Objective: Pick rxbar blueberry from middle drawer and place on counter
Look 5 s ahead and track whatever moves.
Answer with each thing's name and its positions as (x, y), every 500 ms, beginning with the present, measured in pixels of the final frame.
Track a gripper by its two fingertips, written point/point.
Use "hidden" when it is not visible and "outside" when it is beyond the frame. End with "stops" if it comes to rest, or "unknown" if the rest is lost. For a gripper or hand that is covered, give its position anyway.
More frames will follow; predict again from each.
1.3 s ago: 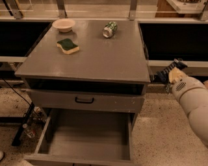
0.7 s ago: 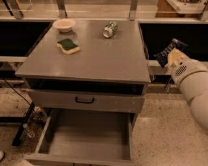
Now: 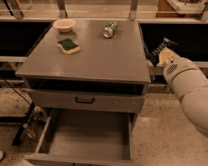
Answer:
dark blue rxbar blueberry: (162, 52) (141, 54) (133, 55) (125, 56) (114, 55) (104, 54) (96, 60) (94, 63) (93, 64) (93, 65) (94, 66)
robot gripper: (162, 51)/(164, 55) (142, 53)/(144, 57) (134, 54)/(135, 58) (125, 54)/(126, 58) (114, 53)/(116, 57) (104, 53)/(105, 56) (96, 58)/(98, 61) (94, 60)/(96, 64) (91, 60)/(95, 67) (88, 59)/(96, 69) (84, 58)/(97, 71)

